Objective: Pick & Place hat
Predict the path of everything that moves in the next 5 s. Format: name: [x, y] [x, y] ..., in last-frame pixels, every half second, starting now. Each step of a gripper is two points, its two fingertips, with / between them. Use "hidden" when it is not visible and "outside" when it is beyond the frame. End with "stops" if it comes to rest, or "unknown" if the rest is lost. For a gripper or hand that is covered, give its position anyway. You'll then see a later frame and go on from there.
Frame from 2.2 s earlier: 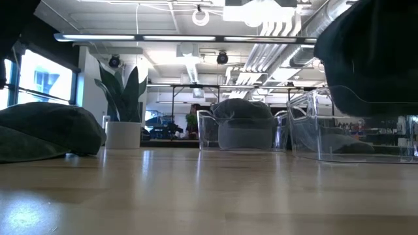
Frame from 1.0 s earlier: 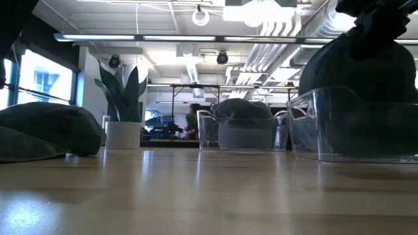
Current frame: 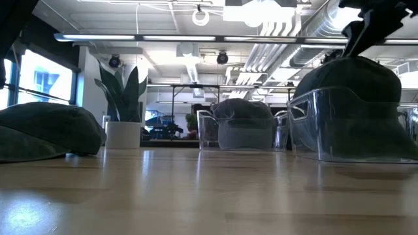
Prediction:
robot's left gripper: outside outside outside outside outside outside outside [232, 30]/[232, 23] [223, 36]/[222, 30] [227, 34]/[226, 29] [232, 29]/[231, 23]
robot's right gripper: [351, 56]/[343, 61] [345, 59]/[336, 64] [359, 62]/[350, 68] [366, 72]/[361, 74] [361, 68]/[346, 76] [333, 33]/[331, 48] [291, 23]/[292, 40] [273, 53]/[278, 59] [297, 93]/[305, 94] [311, 125]/[320, 124] [328, 134]/[331, 132]

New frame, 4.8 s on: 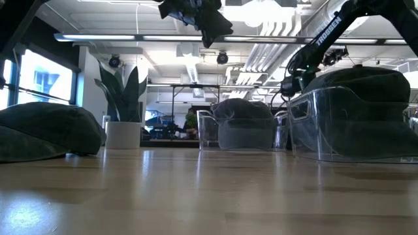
gray baseball cap: [316, 133] [316, 133] [316, 133] [316, 133] [316, 133] [316, 127] [315, 117] [287, 71] [265, 38] [270, 32] [249, 14]
robot's left gripper: [232, 30]/[231, 25] [232, 27]/[231, 21] [234, 19]/[233, 12] [235, 16]/[233, 9] [235, 14]/[233, 7] [234, 12]/[232, 4] [235, 11]/[233, 3] outside outside [263, 25]/[267, 18] outside
robot's right gripper: [321, 133]/[326, 130] [331, 133]/[331, 133] [323, 119]/[327, 118] [326, 129]/[334, 123] [332, 132]/[338, 126] [329, 134]/[330, 133] [320, 114]/[320, 114] [302, 51]/[302, 51] [278, 6]/[278, 6] outside outside

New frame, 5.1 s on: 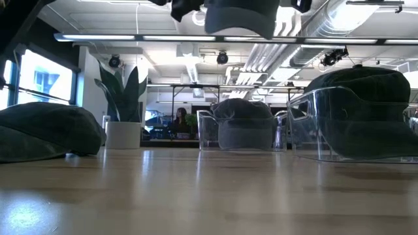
gray baseball cap: [243, 9] [240, 1] hidden hidden hidden hidden hidden hidden [256, 0] [266, 0] hidden

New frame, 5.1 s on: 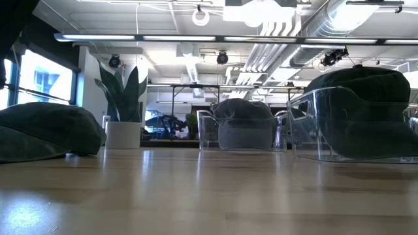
gray baseball cap: hidden hidden [250, 48] [245, 86] [246, 96] [246, 106] [246, 105] [246, 101] [246, 103] [246, 114] [245, 115]
robot's left gripper: outside outside [237, 26]/[237, 26] [235, 66]/[235, 66] [223, 82]/[223, 81] [221, 82]/[220, 79] [225, 76]/[226, 71] [241, 77]/[242, 74] [241, 67]/[239, 62] [229, 85]/[230, 81] [227, 89]/[230, 86]
robot's right gripper: outside outside [260, 33]/[260, 33] [253, 69]/[253, 69] [253, 72]/[253, 73] [259, 94]/[259, 94] [260, 87]/[264, 91] [253, 78]/[254, 83] [252, 64]/[252, 66] [252, 97]/[252, 98] [251, 98]/[254, 102]

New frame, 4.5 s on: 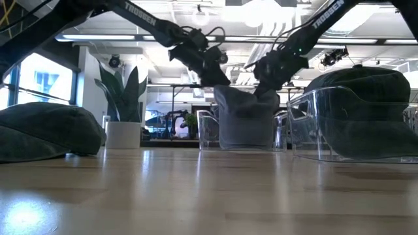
dark green baseball cap: [48, 132] [48, 132] [48, 132] [48, 132] [48, 132] [48, 132] [65, 133] [92, 134] [94, 134] [84, 126] [113, 94]
robot's left gripper: [229, 85]/[230, 81] [227, 89]/[230, 86] [219, 83]/[223, 81] [204, 85]/[208, 80] [163, 63]/[167, 54] [86, 77]/[91, 71] [55, 118]/[64, 113] [155, 56]/[157, 40] [143, 112]/[138, 99] [121, 137]/[109, 122] [123, 56]/[123, 56]
robot's right gripper: [252, 97]/[252, 98] [251, 98]/[254, 102] [252, 71]/[255, 81] [259, 90]/[263, 96] [249, 48]/[247, 56] [256, 30]/[254, 39] outside/[239, 8] outside outside outside outside

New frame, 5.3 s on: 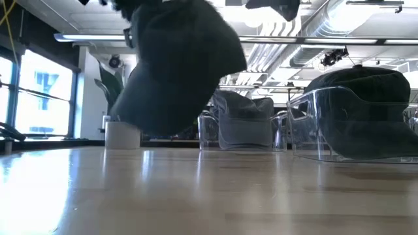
dark green baseball cap: [178, 65] [189, 48] [192, 35] [193, 18] [192, 11] [190, 11] [188, 10] [217, 4] [259, 1] [305, 0] [304, 0]
robot's left gripper: [164, 9]/[164, 9] outside outside outside outside outside outside outside outside outside outside
robot's right gripper: outside/[250, 7] outside/[244, 3] outside/[220, 7] outside outside outside outside outside outside outside outside

